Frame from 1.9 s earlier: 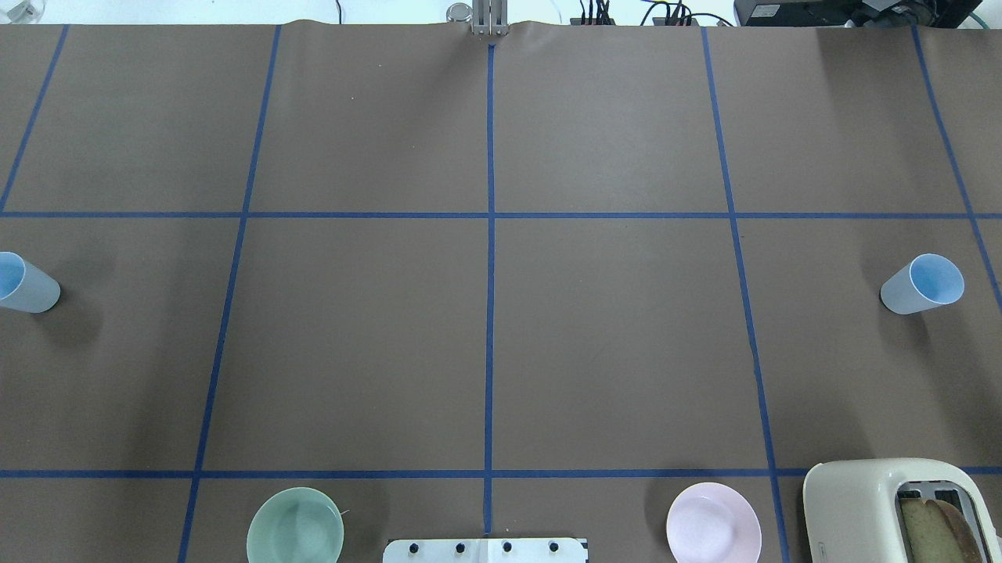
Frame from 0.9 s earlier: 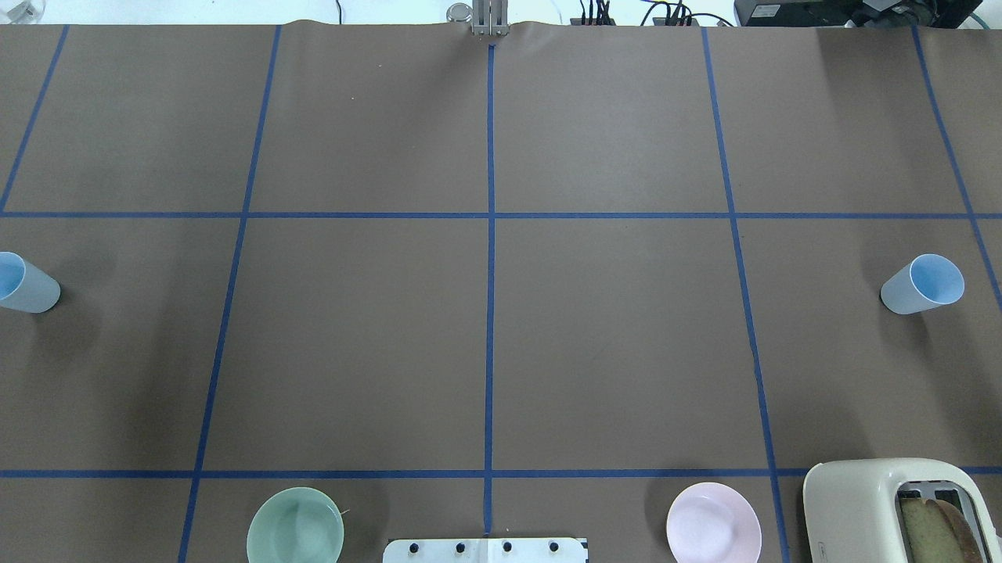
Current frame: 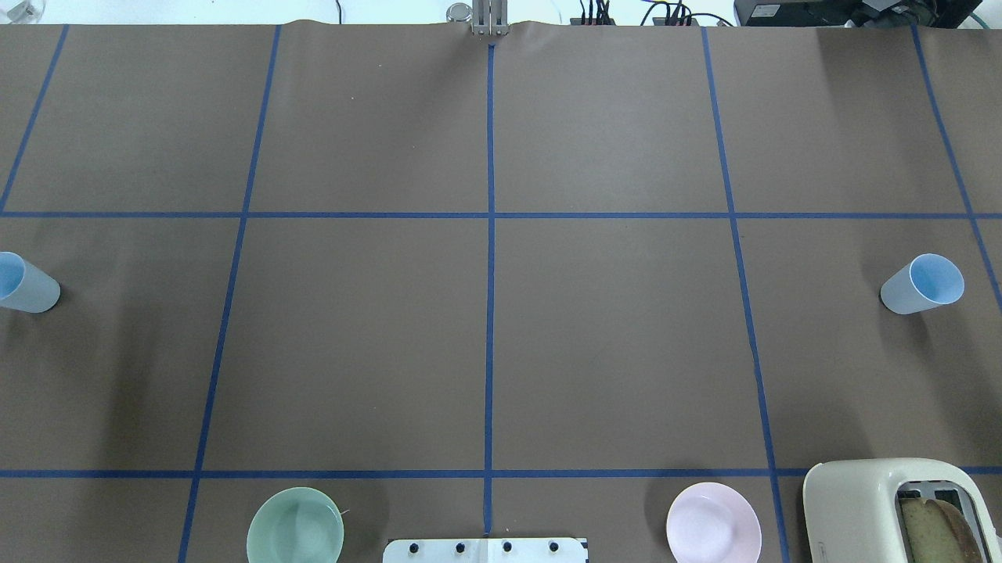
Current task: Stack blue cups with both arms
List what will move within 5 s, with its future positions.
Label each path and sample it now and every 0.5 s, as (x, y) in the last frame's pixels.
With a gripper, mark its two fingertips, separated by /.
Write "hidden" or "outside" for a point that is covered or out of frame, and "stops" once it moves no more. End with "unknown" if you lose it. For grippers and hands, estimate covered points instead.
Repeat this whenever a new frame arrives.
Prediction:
light blue plastic cup: (22, 283) (22, 283) (22, 283) (22, 283) (27, 274) (65, 253) (156, 216) (275, 239) (327, 259) (391, 283) (431, 296)
robot's left gripper: outside outside outside outside outside (5, 257)/(7, 257) (128, 217)/(129, 217) (265, 243)/(266, 243) (301, 261)/(302, 260) (366, 282)/(368, 282) (414, 301)/(415, 301)
robot's right gripper: outside outside outside outside outside outside outside outside (981, 256)/outside (974, 252)/outside (966, 252)/outside

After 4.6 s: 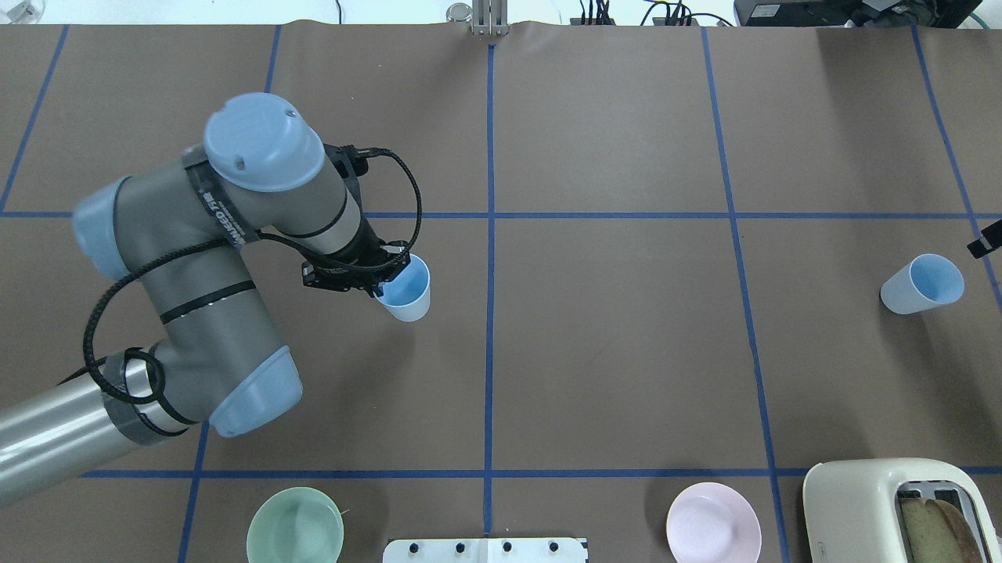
light blue plastic cup: (402, 288) (437, 298) (461, 306) (479, 306) (489, 305) stops
robot's left gripper: (378, 289)/(379, 289) (418, 302)/(419, 302) (429, 309)/(430, 309) (458, 305)/(459, 305) (463, 305)/(464, 305) (463, 305)/(465, 305) (464, 306)/(465, 305) (466, 305)/(467, 305) (465, 306)/(471, 304) (452, 306)/(482, 299) (434, 292)/(484, 282)
robot's right gripper: (974, 251)/outside (963, 253)/(1000, 241) (944, 259)/(982, 246) (933, 259)/(971, 245) (930, 261)/(968, 246) (931, 265)/(968, 251) (933, 269)/(970, 254) (934, 269)/(965, 257) (935, 268)/(959, 259) (930, 270)/(950, 262) (933, 269)/(944, 265)

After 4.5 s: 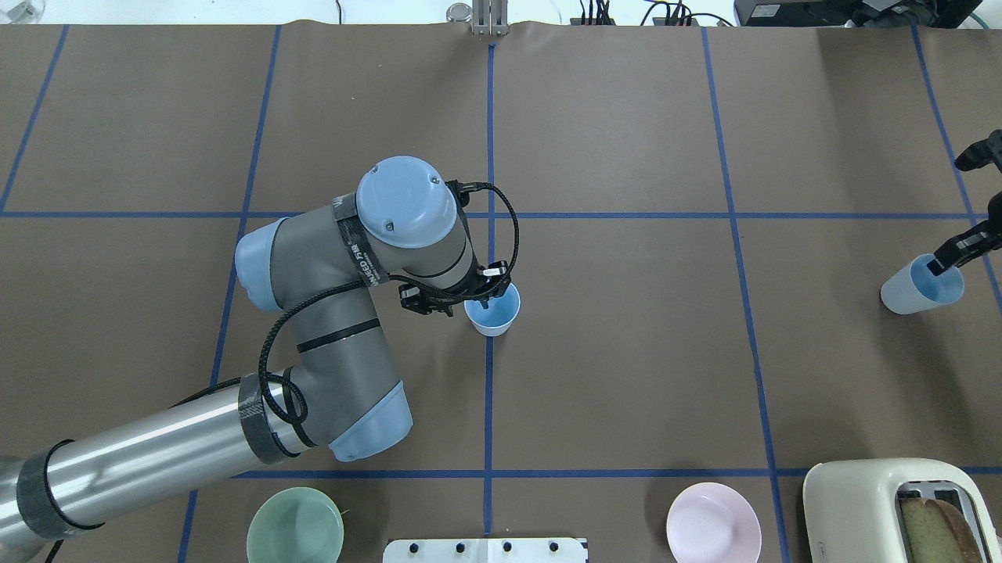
light blue plastic cup: (922, 285) (921, 277) (920, 268) (910, 248) (856, 209) (716, 218) (618, 254) (547, 280) (513, 280) (492, 280) (491, 284)
robot's left gripper: (454, 306)/(480, 300) (436, 294)/(485, 285) (410, 271)/(465, 260) (354, 241)/(410, 233) (297, 217)/(354, 214) (230, 197)/(285, 201) (157, 198)/(211, 208) (130, 213)/(184, 223) stops
robot's right gripper: (931, 270)/(951, 262) (931, 270)/(946, 264) (938, 266)/(940, 265) (940, 239)/(942, 238) (887, 188)/(889, 187) (742, 206)/(744, 205) (635, 248)/(637, 248) (565, 277)/(568, 277) (527, 280)/(529, 279) (519, 273)/(521, 273) (520, 276)/(522, 275)

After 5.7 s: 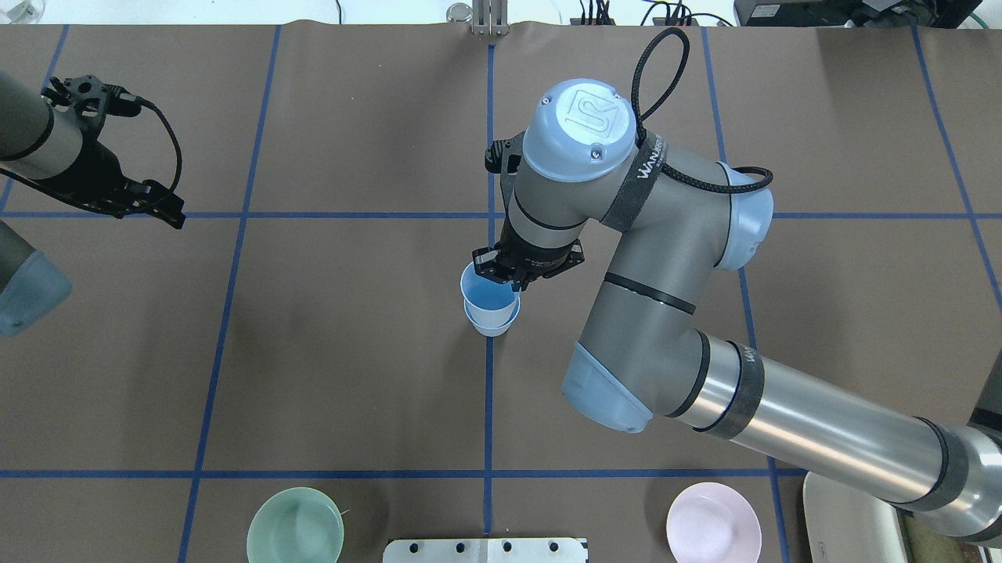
robot's left gripper: (125, 213)/(180, 223) (126, 213)/(180, 222) (127, 212)/(182, 222) (128, 211)/(183, 221) (128, 210)/(184, 220) (128, 209)/(184, 219) (128, 208)/(185, 218) (97, 182)/(154, 190) (30, 131)/(89, 146) outside outside
robot's right gripper: (517, 285)/(519, 285) (517, 285)/(519, 285) (514, 280)/(517, 280) (517, 279)/(520, 279) (518, 280)/(521, 279) (509, 280)/(528, 278) (497, 269)/(554, 262) (607, 198)/(672, 195) (760, 117)/(829, 122) (894, 114)/(967, 113) outside

